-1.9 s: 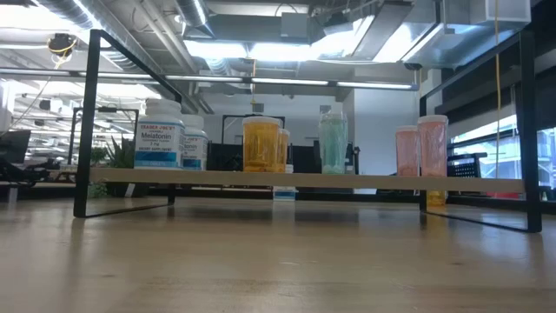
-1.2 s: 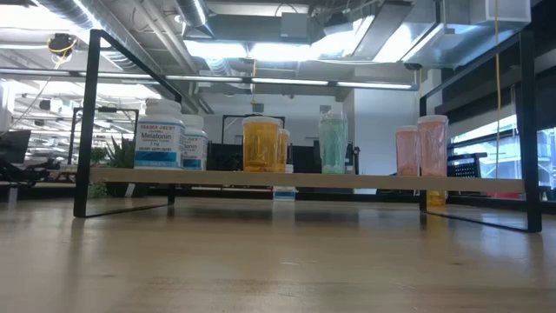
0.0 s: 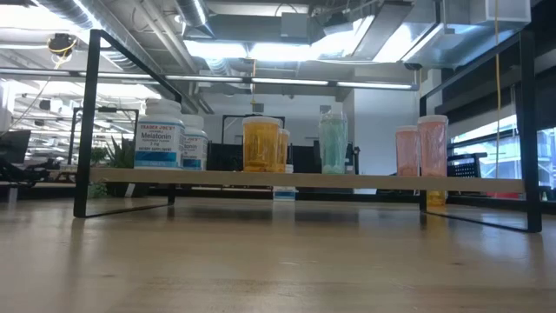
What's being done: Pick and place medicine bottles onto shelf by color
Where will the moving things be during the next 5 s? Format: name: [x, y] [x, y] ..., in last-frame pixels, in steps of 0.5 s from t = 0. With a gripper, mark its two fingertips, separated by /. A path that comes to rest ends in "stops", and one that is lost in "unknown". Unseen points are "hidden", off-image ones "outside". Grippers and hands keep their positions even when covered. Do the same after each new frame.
pink pill bottle: hidden hidden hidden hidden hidden hidden hidden hidden [137, 61] [127, 170] [108, 180]
robot's left gripper: outside outside outside outside outside outside outside outside [158, 52]/[131, 37] [150, 154]/[121, 154] [134, 162]/[103, 161]

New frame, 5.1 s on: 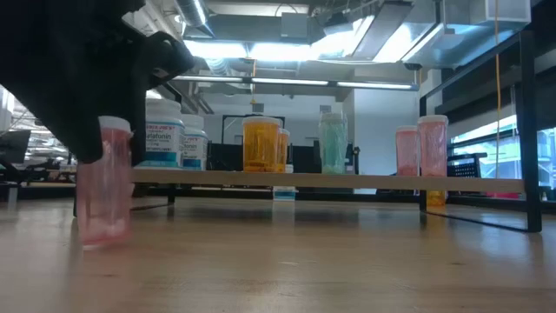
pink pill bottle: [104, 182] [116, 181] [108, 183] [105, 185] stops
robot's left gripper: [131, 165]/[100, 165] [137, 165]/[108, 166] [133, 169]/[103, 168] [142, 170]/[89, 168] [150, 123]/[95, 105] [116, 41]/[50, 8] outside outside outside outside outside
robot's right gripper: outside outside outside outside outside outside outside outside outside outside/[432, 10] [462, 41]/[452, 66]

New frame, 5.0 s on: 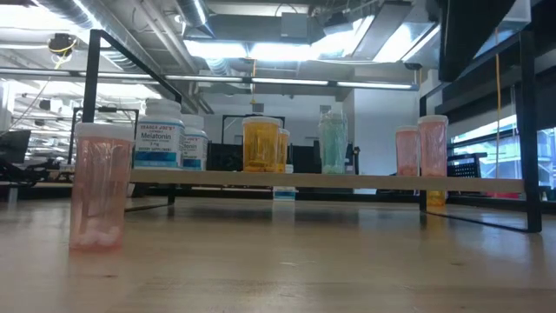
robot's right gripper: [462, 41]/[452, 66] [445, 55]/[438, 67] [462, 158]/[462, 153] [444, 155]/[445, 149] [434, 154]/[437, 148] [445, 110]/[445, 109] outside outside outside outside outside/[149, 27]

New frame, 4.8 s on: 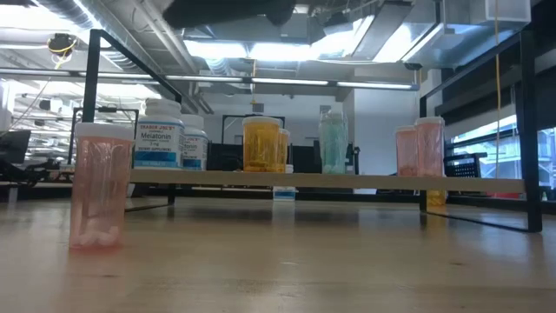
pink pill bottle: [101, 186] [101, 186] [101, 186] [101, 186] [101, 186] [93, 175] [98, 130] [181, 9] [269, 10] [346, 21] [372, 70]
robot's right gripper: outside/[164, 8] [118, 66]/[146, 87] [112, 96]/[137, 117] [90, 122]/[122, 137] [60, 146]/[98, 154] [69, 145]/[91, 151] [46, 74]/[76, 92] outside outside outside/[353, 2] [361, 65]/[373, 67]

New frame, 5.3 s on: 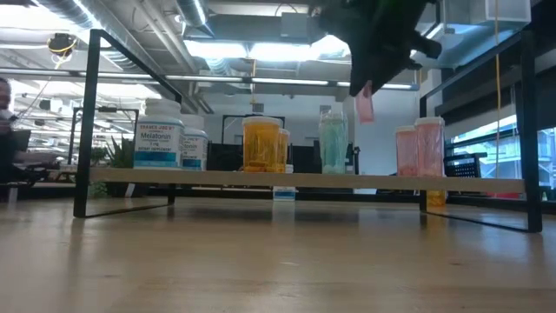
pink pill bottle: [363, 100] [355, 108] [359, 121] [366, 113] [375, 74] [384, 44] [380, 75] [377, 106] [377, 126] [381, 138] [383, 148]
robot's right gripper: [352, 89]/[364, 90] [341, 97]/[350, 97] [350, 116]/[353, 115] [352, 110]/[355, 110] [367, 36]/[369, 45] [370, 15]/[369, 29] [364, 59]/[367, 67] [369, 93]/[374, 95] [363, 115]/[370, 114] [366, 120]/[373, 119] [367, 127]/[375, 127]

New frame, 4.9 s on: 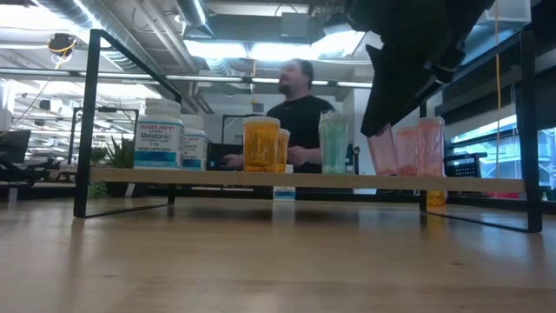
robot's right gripper: [367, 127]/[375, 127] [368, 128]/[377, 128] [368, 128]/[376, 128] [366, 137]/[378, 136] [362, 129]/[373, 128] [372, 88]/[382, 88] [386, 86]/[403, 85] [391, 90]/[410, 91] [409, 116]/[429, 114] [404, 125]/[420, 122] [397, 141]/[410, 137]

